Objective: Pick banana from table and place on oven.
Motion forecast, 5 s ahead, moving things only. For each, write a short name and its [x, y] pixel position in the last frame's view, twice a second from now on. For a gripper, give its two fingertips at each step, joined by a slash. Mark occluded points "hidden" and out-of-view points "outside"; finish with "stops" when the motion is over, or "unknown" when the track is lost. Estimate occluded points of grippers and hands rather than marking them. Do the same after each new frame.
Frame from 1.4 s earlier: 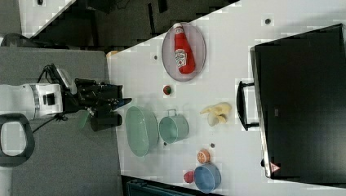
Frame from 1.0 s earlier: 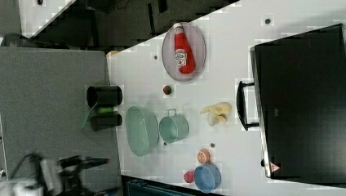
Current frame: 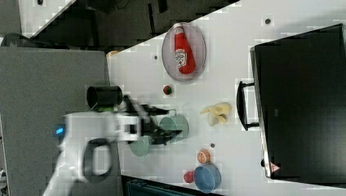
plush peeled banana: [217, 113] [218, 113] [217, 112] [200, 106] [183, 100] [176, 96] [207, 100] [237, 103] [265, 103] [273, 83] [287, 91]
black two-finger gripper: [174, 110]/[182, 132] [193, 111]/[201, 129] [209, 111]/[217, 126] [194, 108]/[202, 120] [179, 105]/[187, 114] [173, 104]/[180, 110] [203, 108]/[210, 116] [232, 112]/[239, 122] [257, 113]/[265, 124] [260, 92]/[269, 105] [255, 98]/[270, 121]

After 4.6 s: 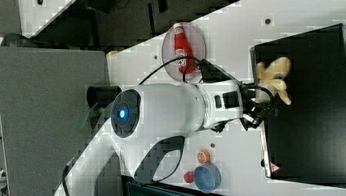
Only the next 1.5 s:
plush peeled banana: [274, 81] [286, 91] [285, 87] [285, 87]
black two-finger gripper: [261, 89]/[270, 103] [249, 101]/[266, 123] [180, 116]/[205, 138] [103, 120]/[121, 143]

